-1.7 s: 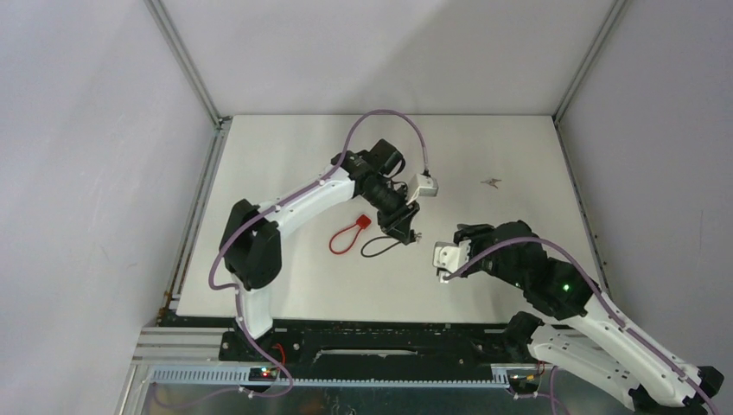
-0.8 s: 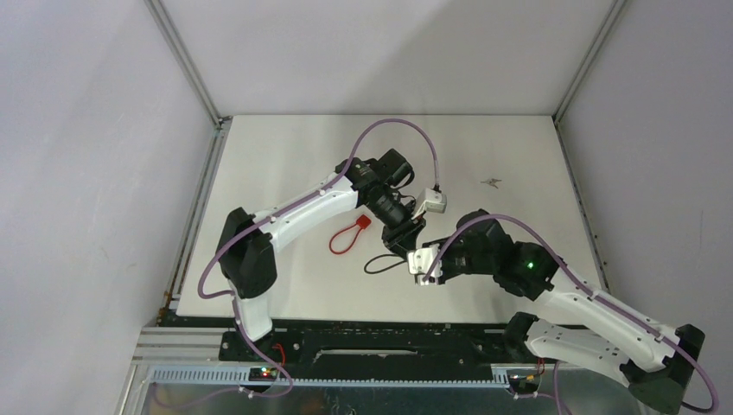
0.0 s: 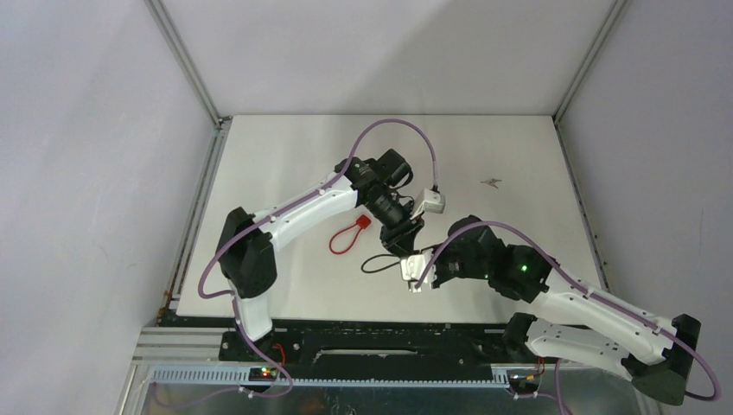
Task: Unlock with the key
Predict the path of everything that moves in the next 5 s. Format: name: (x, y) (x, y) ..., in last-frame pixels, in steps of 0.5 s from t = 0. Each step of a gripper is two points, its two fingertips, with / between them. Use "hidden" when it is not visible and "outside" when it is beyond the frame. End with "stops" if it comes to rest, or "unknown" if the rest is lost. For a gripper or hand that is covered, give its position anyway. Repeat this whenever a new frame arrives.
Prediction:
black cable lock: (388, 261) (389, 257) (397, 249) (374, 253) (373, 262) (378, 267) (378, 269) (382, 270) (387, 264) (378, 267) (381, 268)
small silver keys: hidden hidden hidden (399, 244) (407, 256) hidden hidden hidden (419, 251) (410, 260) (410, 259)
robot's left gripper: (413, 256)/(412, 263) (412, 253)/(411, 260) (416, 242)/(416, 249) (391, 245)/(393, 252) (391, 255)/(392, 261) (402, 264)/(402, 269) (404, 265)/(404, 270) (404, 264)/(403, 270) (411, 253)/(411, 260) (392, 265)/(392, 270) (404, 263)/(403, 268)
robot's right gripper: (420, 255)/(420, 255) (421, 250)/(421, 250) (429, 241)/(429, 241) (461, 222)/(461, 222) (441, 250)/(442, 229) (417, 273)/(414, 245) (412, 269)/(411, 262) (413, 260)/(413, 260) (433, 247)/(433, 247) (448, 254)/(448, 241) (419, 281)/(416, 249)

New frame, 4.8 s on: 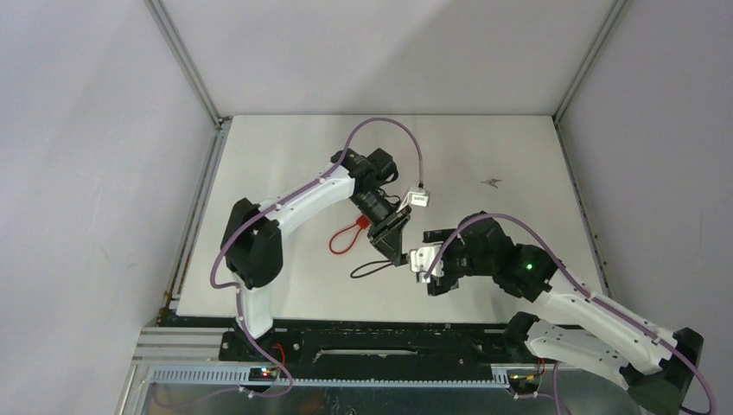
black cable lock: (378, 267) (384, 269) (389, 270) (395, 267) (401, 246) (402, 242) (396, 248) (393, 252) (389, 253) (386, 250) (383, 241)
small silver keys: (410, 259) hidden hidden hidden hidden hidden hidden hidden hidden (419, 248) (417, 240)
robot's left gripper: (400, 260)/(399, 264) (405, 265)/(404, 270) (405, 263)/(404, 268) (401, 260)/(400, 265) (397, 236)/(397, 261) (403, 245)/(403, 245) (396, 252)/(396, 252) (394, 258)/(394, 258) (389, 261)/(389, 261) (388, 257)/(388, 257) (383, 243)/(383, 243)
robot's right gripper: (426, 275)/(423, 243) (411, 273)/(409, 256) (413, 264)/(413, 261) (421, 261)/(421, 257) (428, 247)/(428, 243) (430, 243)/(431, 240) (426, 251)/(426, 247) (422, 255)/(422, 250) (421, 256)/(421, 250) (423, 250)/(423, 250) (427, 240)/(427, 240)

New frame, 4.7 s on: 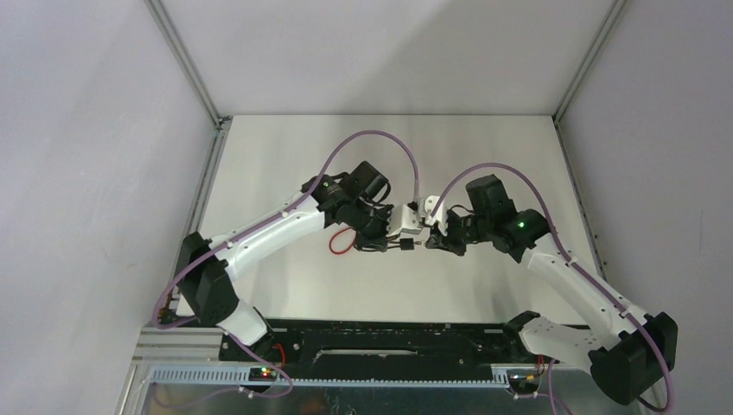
black cable lock: (384, 244) (383, 237) (372, 240) (365, 251) (366, 253) (365, 253) (363, 252) (370, 245) (370, 240) (370, 235) (360, 231)
small silver keys: (418, 243) (417, 237) (405, 241) (398, 250) (399, 252) (398, 252) (397, 251) (404, 246) (405, 243) (405, 236) (395, 230)
robot's left gripper: (385, 249)/(385, 249) (382, 239)/(382, 239) (345, 229)/(345, 229) (363, 252)/(363, 252) (369, 258)/(369, 258) (366, 259)/(366, 259) (365, 257)/(365, 257) (372, 249)/(372, 249) (372, 247)/(372, 247) (378, 233)/(378, 233) (345, 223)/(345, 223)
robot's right gripper: (428, 244)/(428, 244) (428, 238)/(428, 238) (461, 251)/(461, 251) (415, 242)/(418, 220) (400, 258)/(398, 245) (397, 252)/(397, 248) (396, 250)/(396, 245) (401, 249)/(401, 244) (402, 245)/(402, 245) (412, 234)/(412, 234) (442, 243)/(442, 243)

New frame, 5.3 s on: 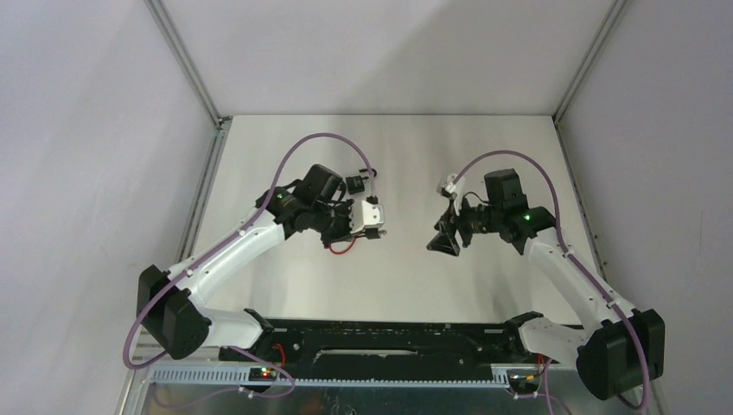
black cable lock: (352, 236) (361, 242) (366, 245) (366, 245) (366, 245) (368, 241) (371, 232) (346, 234) (309, 240) (297, 237) (297, 237)
small silver keys: (384, 232) (394, 240) (401, 245) (401, 245) (401, 245) (404, 242) (413, 233) (426, 232) (438, 235) (431, 239) (437, 234)
robot's left gripper: (353, 239)/(353, 239) (370, 250)/(370, 250) (371, 250)/(371, 250) (371, 249)/(371, 249) (371, 251)/(371, 251) (371, 245)/(371, 245) (378, 233)/(378, 233) (345, 232)/(345, 232) (309, 245)/(309, 245) (291, 233)/(303, 252) (279, 188)/(300, 212)
robot's right gripper: (427, 246)/(434, 228) (398, 238)/(398, 229) (402, 236)/(401, 228) (402, 242)/(401, 230) (397, 242)/(397, 242) (399, 238)/(399, 238) (413, 228)/(413, 228) (441, 229)/(441, 229) (439, 236)/(439, 236) (432, 240)/(432, 240) (438, 236)/(438, 236)

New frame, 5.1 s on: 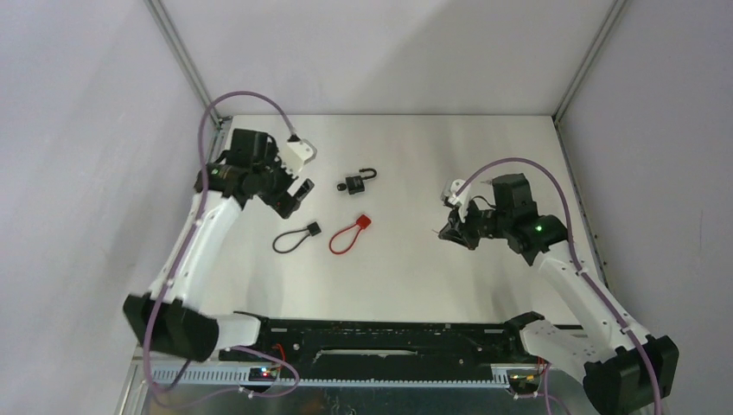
red cable lock: (349, 234) (349, 234) (349, 234) (352, 235) (359, 240) (366, 244) (368, 255) (370, 266) (373, 267) (374, 264) (375, 254)
small silver keys: (439, 233) (438, 227) (440, 227) (440, 228) (436, 229) (432, 229) (429, 248) (422, 268) (407, 272) hidden (413, 257)
robot's left gripper: (274, 182)/(298, 206) (268, 195)/(297, 211) (342, 207)/(361, 224) (360, 215)/(373, 227) (364, 220)/(371, 226) (381, 236)/(382, 245) (390, 267)/(383, 277) (396, 271)/(389, 280) (398, 270)/(391, 280) (399, 270)/(391, 280) (400, 263)/(394, 273)
robot's right gripper: (439, 234)/(439, 234) (440, 228)/(440, 228) (441, 228)/(441, 228) (443, 229)/(443, 229) (444, 228)/(444, 228) (445, 220)/(445, 220) (431, 255)/(431, 255) (426, 271)/(426, 271) (412, 271)/(412, 271) (410, 271)/(410, 271) (412, 265)/(412, 265)

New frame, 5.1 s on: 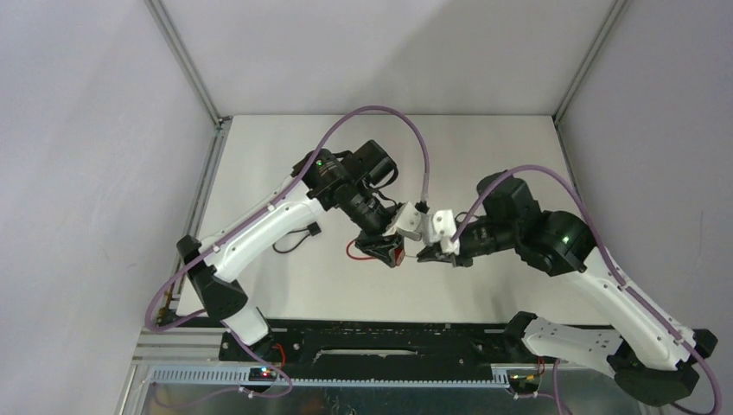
red cable lock: (376, 252) hidden hidden (372, 207) (371, 207) (370, 207) (369, 208) (370, 210) stops
small silver keys: (413, 257) (428, 217) (423, 217) (415, 220) (413, 221) (412, 221) (410, 222) (409, 223) (408, 225) stops
robot's left gripper: (401, 254)/(395, 265) (391, 197)/(390, 210) (389, 192)/(391, 205) (396, 204)/(399, 216) (393, 206)/(397, 217) (393, 206)/(396, 217) (393, 208)/(396, 220) (393, 210)/(396, 222) stops
robot's right gripper: (417, 258)/(417, 258) (424, 210)/(424, 210) (419, 206)/(419, 206) (414, 216)/(414, 216) (413, 218)/(413, 218) (410, 218)/(410, 218) (408, 218)/(408, 218) (406, 218)/(406, 218) (405, 219)/(405, 219) (403, 222)/(403, 222) (399, 222)/(399, 222)

